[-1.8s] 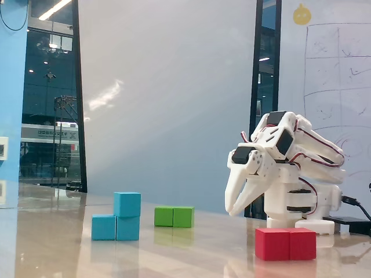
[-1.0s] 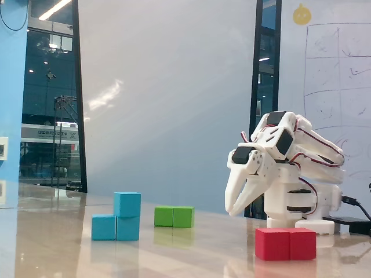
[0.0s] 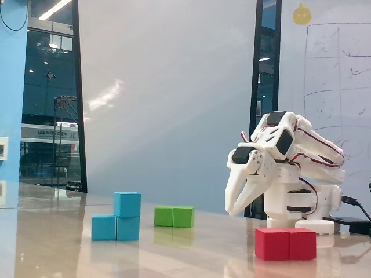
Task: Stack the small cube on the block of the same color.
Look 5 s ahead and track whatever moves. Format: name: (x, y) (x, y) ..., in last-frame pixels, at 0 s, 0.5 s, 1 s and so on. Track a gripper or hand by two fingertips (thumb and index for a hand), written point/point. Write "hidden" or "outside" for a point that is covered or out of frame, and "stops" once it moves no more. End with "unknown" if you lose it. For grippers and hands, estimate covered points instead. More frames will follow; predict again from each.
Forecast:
small blue cube: (127, 204) (127, 204) (127, 204) (181, 224) (204, 228) (211, 228) stops
human hand: outside outside (175, 161)/(155, 158) (187, 223)/(163, 217) outside outside outside outside outside outside outside
gripper: (231, 214)/(231, 214) (231, 214)/(231, 214) (231, 214)/(231, 214) (231, 214)/(231, 214) (231, 214)/(231, 214) (231, 214)/(231, 214) (232, 213)/(232, 213) (214, 167)/(214, 167) (214, 184)/(214, 184) (218, 202)/(217, 202) (222, 213)/(196, 209)

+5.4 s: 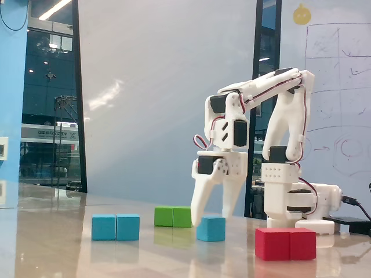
small blue cube: (211, 228) (208, 229) (202, 221) (174, 188) (141, 164) (133, 187) (128, 198) (127, 201) (126, 203) stops
gripper: (224, 227)/(197, 228) (218, 232)/(198, 232) (218, 232)/(203, 232) (192, 187)/(177, 182) (136, 170)/(119, 163) (138, 197)/(121, 194) (133, 198)/(115, 194) (135, 206)/(117, 203) (136, 206)/(118, 203) (136, 205)/(102, 200) (128, 201)/(95, 196)

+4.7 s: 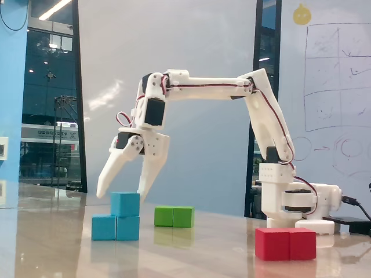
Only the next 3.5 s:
gripper: (135, 205)/(101, 200) (125, 191)/(93, 183) (162, 145)/(159, 143) (225, 168)/(223, 167) (229, 203)/(228, 202) (223, 210)/(222, 208) (226, 212)/(225, 211) (226, 212)/(225, 211)

